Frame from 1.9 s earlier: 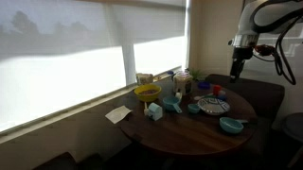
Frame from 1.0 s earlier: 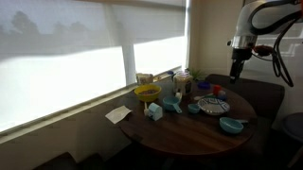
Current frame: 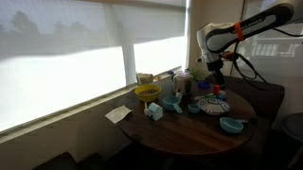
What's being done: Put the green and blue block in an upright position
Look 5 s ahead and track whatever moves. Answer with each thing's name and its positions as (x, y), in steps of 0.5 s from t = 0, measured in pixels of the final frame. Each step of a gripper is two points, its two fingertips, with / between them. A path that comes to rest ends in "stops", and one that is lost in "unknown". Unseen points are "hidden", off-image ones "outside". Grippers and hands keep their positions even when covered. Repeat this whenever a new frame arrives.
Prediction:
blue block: (221, 98) (221, 98) (221, 98) (221, 98) (221, 98) (221, 98) (221, 98) (221, 98) (220, 97) (215, 95) (213, 95)
gripper: (219, 84)/(223, 90) (214, 88)/(218, 93) (210, 88)/(214, 94) (207, 90)/(211, 96) (207, 90)/(211, 96) (208, 91)/(211, 97) (208, 95)/(211, 99) (209, 96)/(211, 99) (209, 95)/(210, 97) (205, 95)/(206, 96) (205, 97)/(208, 98)

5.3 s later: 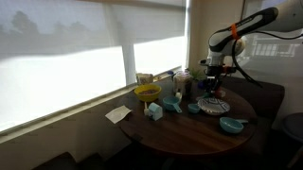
green block: (206, 95) (211, 95) (216, 95) (216, 95) (216, 94) (220, 95) (222, 95) stops
gripper: (208, 97)/(211, 98) (211, 94)/(215, 95) (217, 97)/(220, 99) (217, 97)/(221, 99) (216, 96)/(220, 98) (220, 98)/(224, 100) (222, 97)/(226, 99) (223, 98)/(227, 99) (222, 95)/(231, 99) (220, 84)/(231, 89) (220, 85)/(231, 90)

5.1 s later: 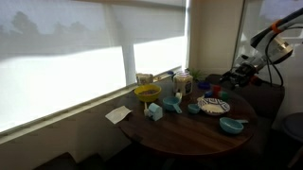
gripper: (220, 85)/(231, 90) (215, 85)/(229, 91) (209, 85)/(223, 90) (207, 85)/(221, 91) (205, 87)/(219, 92) (203, 90)/(217, 95) (204, 89)/(218, 94) (203, 91)/(217, 96) (199, 92)/(213, 96) (198, 92)/(212, 95) (197, 90)/(211, 93)

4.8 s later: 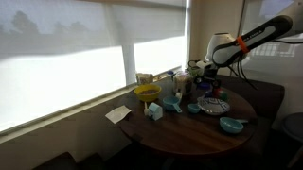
blue block: (209, 95) (209, 95) (209, 95) (208, 94) (207, 93) (207, 91) (211, 88) (211, 85) (212, 85) (214, 85) (216, 85)
gripper: (198, 90)/(212, 93) (197, 91)/(211, 94) (198, 91)/(212, 94) (198, 93)/(212, 96) (201, 93)/(209, 95) (204, 93)/(209, 94) (208, 90)/(213, 91) (209, 86)/(214, 88) (212, 85)/(217, 87) stops

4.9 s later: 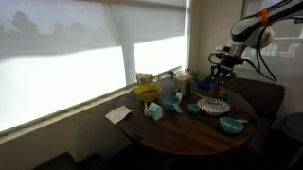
blue block: (215, 85) (219, 87) (223, 88) (224, 88) (225, 89) (225, 89) (226, 89) (226, 90) stops
gripper: (214, 85)/(219, 87) (216, 87)/(222, 89) (222, 88)/(227, 90) (223, 87)/(227, 89) (224, 89)/(228, 91) (223, 89)/(228, 91) (226, 89)/(230, 91) (225, 91)/(230, 93) stops

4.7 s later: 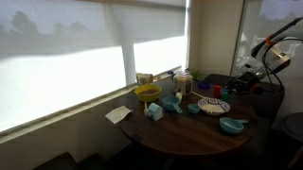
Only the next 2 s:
gripper: (225, 93)/(229, 94) (225, 93)/(232, 96) (224, 88)/(236, 93) (226, 79)/(239, 83) (222, 71)/(237, 73)

